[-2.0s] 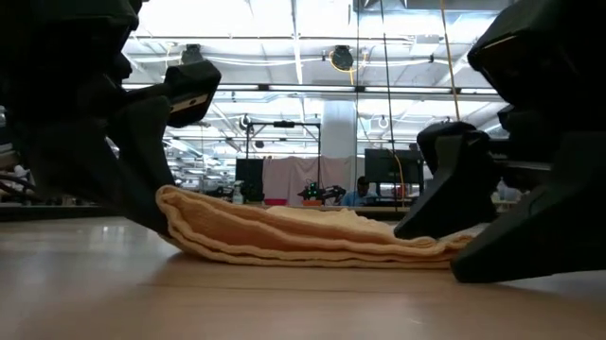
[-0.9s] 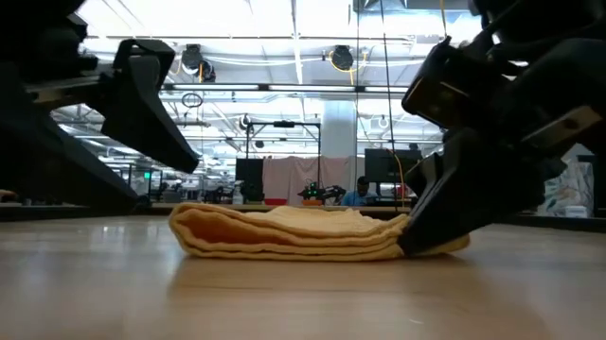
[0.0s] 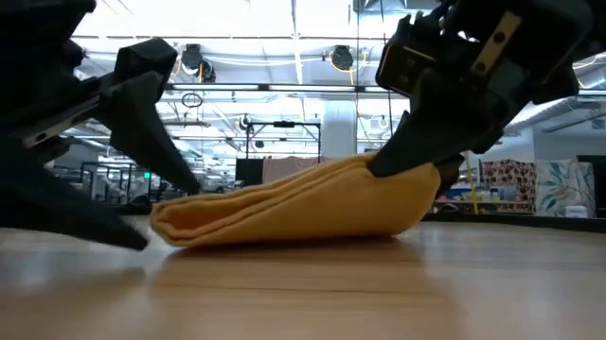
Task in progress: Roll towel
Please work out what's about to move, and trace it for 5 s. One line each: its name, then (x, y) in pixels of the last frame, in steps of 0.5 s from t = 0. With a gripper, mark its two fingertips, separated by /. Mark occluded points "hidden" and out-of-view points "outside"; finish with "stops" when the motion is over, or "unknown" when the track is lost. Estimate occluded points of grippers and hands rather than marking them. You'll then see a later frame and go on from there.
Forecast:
yellow waffle towel: (308, 210) (313, 213) (318, 217) (323, 221) (327, 225) (328, 226) (329, 226) (326, 226) (320, 228) stops
robot's left gripper: (195, 194)/(141, 249) (203, 206)/(149, 259) (193, 230)/(190, 234) (212, 201)/(211, 202) (226, 210)/(224, 212) (232, 213)/(230, 214) (238, 219)/(237, 220) (241, 217)/(239, 218) (218, 179)/(195, 193) (213, 195)/(170, 244) (219, 232)/(200, 253)
robot's right gripper: (374, 174)/(373, 175) (376, 172)/(375, 172) (371, 170)/(371, 170) (461, 214)/(422, 212) (535, 241)/(453, 187) (492, 272)/(416, 212) (464, 270)/(409, 228) (422, 252)/(419, 250) (418, 241)/(417, 240) (407, 232)/(406, 232) (405, 228)/(404, 228)

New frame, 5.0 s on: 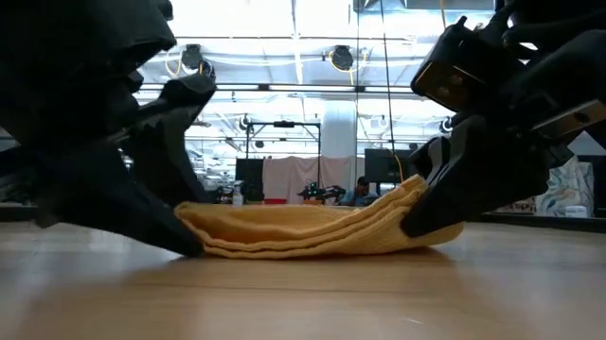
yellow waffle towel: (319, 229) (343, 212) (366, 206) (396, 179) (421, 220) (426, 234) (423, 232) (418, 232) (401, 240) (393, 234) (393, 234)
robot's left gripper: (219, 232)/(200, 253) (201, 150)/(198, 150) (222, 185)/(219, 184) (213, 54)/(208, 46) (268, 208)/(266, 206) (269, 236)/(269, 235) (262, 247)/(261, 246) (264, 246)/(263, 245) (263, 247)/(263, 245) (307, 161)/(309, 143) (274, 84)/(264, 68)
robot's right gripper: (405, 228)/(404, 228) (460, 182)/(460, 182) (496, 215)/(495, 216) (596, 112)/(594, 114) (578, 226)/(577, 228) (557, 236)/(546, 242) (558, 149)/(504, 172) (579, 113)/(515, 128) (527, 259)/(476, 243) (527, 277)/(481, 263) (523, 281)/(479, 266)

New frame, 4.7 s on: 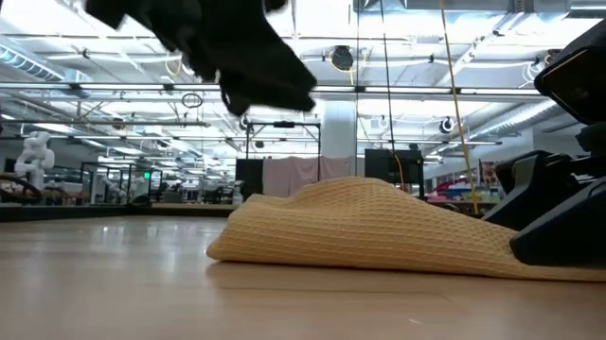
yellow waffle towel: (393, 234) (392, 234) (392, 234) (392, 234) (393, 238) (386, 238) (378, 235) (376, 236) (375, 236) (374, 233) (373, 227)
robot's left gripper: (312, 107)/(311, 86) (260, 80)/(242, 59) (302, 173)/(284, 209) (296, 171)/(268, 206) (284, 230)/(262, 268) (258, 267)/(249, 279) (232, 271)/(228, 273) (236, 279)/(234, 279) (238, 279)/(236, 279) (232, 282)/(229, 281) (211, 254)/(203, 251)
robot's right gripper: (527, 278)/(481, 264) (519, 282)/(476, 265) (511, 283)/(471, 264) (510, 283)/(470, 264) (510, 283)/(470, 264) (492, 279)/(461, 261) (508, 202)/(488, 203) outside/(562, 178) (563, 275)/(478, 229) (481, 273)/(462, 268) (522, 238)/(518, 241)

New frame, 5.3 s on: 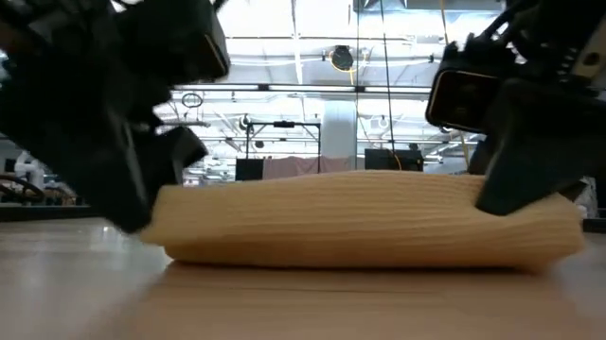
yellow waffle towel: (364, 222) (334, 216) (331, 214) (350, 218) (355, 219) (341, 217) (338, 217) (334, 218) (329, 223) (318, 224) (311, 222)
robot's left gripper: (177, 237)/(135, 228) (195, 109)/(149, 103) (225, 165)/(189, 206) (245, 212)/(234, 231) (244, 249)/(243, 249) (236, 248)/(236, 247) (240, 248)/(241, 246) (248, 248)/(248, 246) (247, 249)/(247, 247) (249, 247)/(253, 242) (183, 190)/(167, 179)
robot's right gripper: (481, 224)/(480, 226) (447, 230)/(446, 231) (443, 229)/(443, 231) (444, 230)/(444, 232) (500, 208)/(481, 234) (556, 127)/(486, 159) (599, 203)/(475, 169) (452, 235)/(410, 195) (408, 248)/(386, 214) (386, 280)/(375, 262) (391, 285)/(388, 279)

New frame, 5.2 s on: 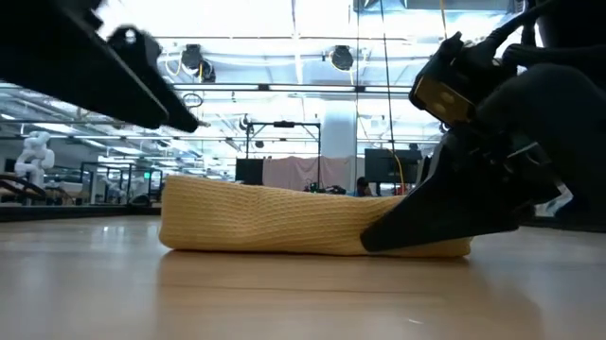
yellow waffle towel: (311, 220) (316, 223) (321, 227) (332, 226) (346, 223) (358, 221) (359, 220) (361, 223) (367, 226) stops
robot's left gripper: (197, 131)/(167, 127) (213, 182)/(185, 217) (222, 225)/(199, 257) (210, 234)/(209, 236) (217, 241)/(214, 239) (258, 220)/(257, 217) (250, 222)/(249, 218) (260, 218)/(259, 214) (276, 219)/(275, 214) (288, 155)/(260, 167) (279, 210)/(261, 237)
robot's right gripper: (390, 284)/(388, 280) (391, 284)/(389, 281) (391, 284)/(389, 281) (421, 244)/(405, 238) (544, 182)/(455, 175) (505, 194)/(445, 167) (449, 189)/(415, 159) (430, 241)/(406, 210) (425, 265)/(414, 247) (426, 268)/(421, 256) (428, 270)/(423, 260)

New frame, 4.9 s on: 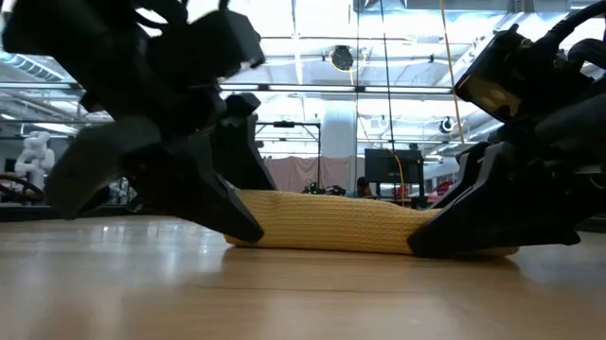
yellow waffle towel: (366, 225) (367, 223) (368, 223) (369, 228) (385, 226) (386, 225) (372, 224) (365, 224) stops
robot's left gripper: (281, 203)/(261, 234) (272, 178)/(259, 207) (278, 187)/(257, 228) (282, 221)/(272, 240) (288, 247)/(286, 248) (249, 238)/(246, 234) (246, 230)/(245, 224) (250, 236)/(249, 230) (219, 244)/(198, 215) (253, 130)/(224, 110) (238, 171)/(207, 198)
robot's right gripper: (427, 269)/(422, 259) (429, 273)/(425, 263) (425, 272)/(421, 262) (424, 271)/(421, 262) (437, 239)/(425, 226) (571, 197)/(489, 170) (460, 217)/(422, 184) (442, 249)/(430, 238) (444, 259)/(442, 258) (453, 272)/(452, 273) (454, 274)/(453, 275)

